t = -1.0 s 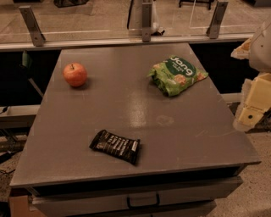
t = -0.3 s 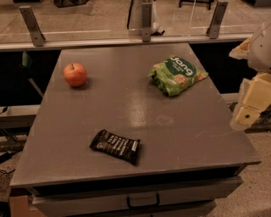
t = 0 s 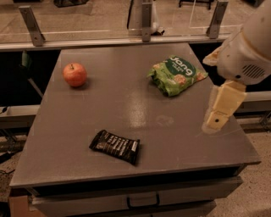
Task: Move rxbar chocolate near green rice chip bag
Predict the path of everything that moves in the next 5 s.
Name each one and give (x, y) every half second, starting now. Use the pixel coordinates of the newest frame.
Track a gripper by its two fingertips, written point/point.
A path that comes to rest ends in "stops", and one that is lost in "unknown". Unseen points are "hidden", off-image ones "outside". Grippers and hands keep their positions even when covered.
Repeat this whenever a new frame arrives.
black chocolate rxbar: (115, 147) (115, 147) (115, 147) (115, 147) (115, 147) (114, 143) (114, 141) (122, 127) (129, 113) (130, 112) (146, 108)
robot gripper with yellow fingers: (208, 130)/(204, 61) (172, 145)/(170, 82) (149, 158)/(151, 96) (134, 166)/(140, 106) (123, 167)/(130, 117) (120, 157)/(124, 126) (119, 151)/(122, 131) (126, 137)/(129, 117) (135, 123)/(137, 103) (136, 123)/(138, 102) (150, 117)/(154, 97)

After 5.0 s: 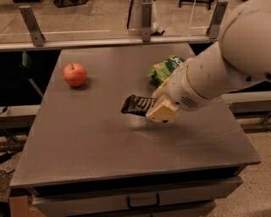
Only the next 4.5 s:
black chocolate rxbar: (146, 108) (166, 99) (187, 91) (203, 91) (207, 92) (206, 93) stops
robot gripper with yellow fingers: (150, 117)/(154, 97) (170, 108)/(174, 88) (191, 100)/(195, 81) (207, 99)/(210, 81) (211, 99)/(214, 83) (209, 100)/(213, 85) (207, 102)/(211, 86) (206, 105)/(214, 81) (205, 113)/(226, 67) (218, 111)/(238, 58)

